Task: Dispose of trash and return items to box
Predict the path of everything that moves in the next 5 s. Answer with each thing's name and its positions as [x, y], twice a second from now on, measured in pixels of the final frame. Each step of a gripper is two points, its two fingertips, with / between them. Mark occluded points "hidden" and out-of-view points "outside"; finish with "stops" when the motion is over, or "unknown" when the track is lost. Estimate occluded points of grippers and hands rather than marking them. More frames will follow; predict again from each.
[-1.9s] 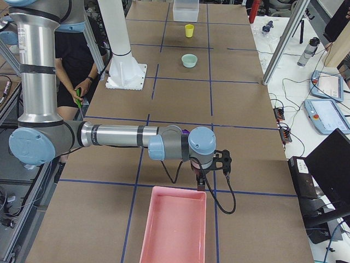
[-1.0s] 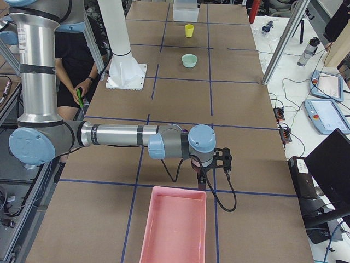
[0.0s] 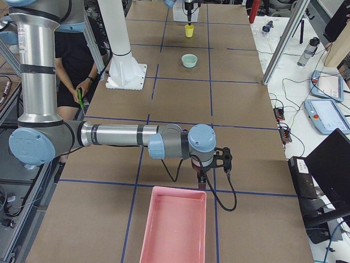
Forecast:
yellow cup: [189, 31] [189, 31] [191, 27] [194, 21] [198, 14] [206, 1] hidden hidden hidden hidden hidden
robot's left gripper: [190, 23]/[189, 27] [189, 27]/[189, 31] [190, 30]/[189, 31] [191, 27]/[191, 27] [198, 12]/[198, 13] outside outside outside outside outside outside
robot's right gripper: [202, 164]/[202, 184] [202, 164]/[203, 184] [203, 163]/[203, 183] [204, 159]/[205, 179] [202, 152]/[202, 171] [194, 139]/[193, 156] [181, 131]/[180, 147] [172, 130]/[171, 144] [168, 135]/[168, 146] [168, 141]/[168, 141] [172, 135]/[172, 136]

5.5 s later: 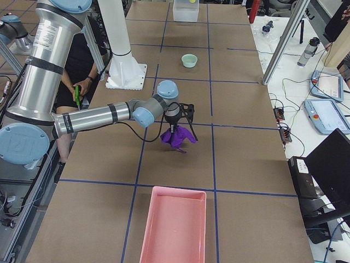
yellow cup: [192, 0] [190, 4] [187, 7] [187, 11] stops
purple cloth: [177, 137] [182, 139] [186, 141] [188, 141] [189, 147] [189, 152] [187, 167] [181, 193] [176, 219] [174, 225] [174, 225]
robot's left gripper: outside [189, 4]/[189, 4] [187, 8]/[187, 8] [187, 10]/[186, 11] [190, 6]/[187, 10] outside/[192, 1] outside [202, 1]/[201, 5] [197, 17]/[197, 20] [193, 32]/[194, 34] [189, 47]/[191, 51]
robot's right gripper: [175, 130]/[175, 131] [179, 131]/[179, 132] [185, 133]/[185, 134] [186, 133]/[186, 134] [185, 132]/[185, 133] [185, 136]/[186, 137] [190, 164]/[190, 165] [185, 199]/[185, 200] [176, 206]/[179, 217] [181, 188]/[182, 209] [186, 176]/[188, 198]

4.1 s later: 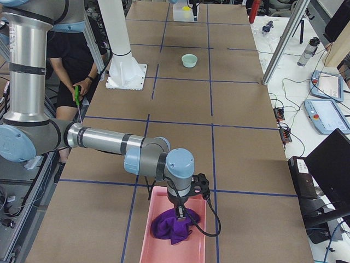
pale green bowl: [189, 60] [189, 60] [189, 60] [190, 60] [191, 56] [192, 53] [194, 48] [199, 33] [204, 19] [205, 7] [203, 0]
robot's left gripper: [196, 21]/[195, 23] [192, 36]/[193, 38] [188, 50]/[190, 54] [188, 54]/[189, 59] [188, 57]/[189, 59] [189, 57]/[189, 58] [194, 45]/[194, 45] [201, 34]/[201, 34] [206, 18]/[206, 18] [207, 2]/[207, 2] outside
robot's right gripper: [176, 202]/[179, 217] [183, 184]/[184, 205] [187, 174]/[188, 195] [191, 164]/[191, 185] [192, 160]/[192, 180] [192, 159]/[192, 179] [190, 162]/[191, 182] [192, 166]/[192, 186] [196, 164]/[197, 184] stops

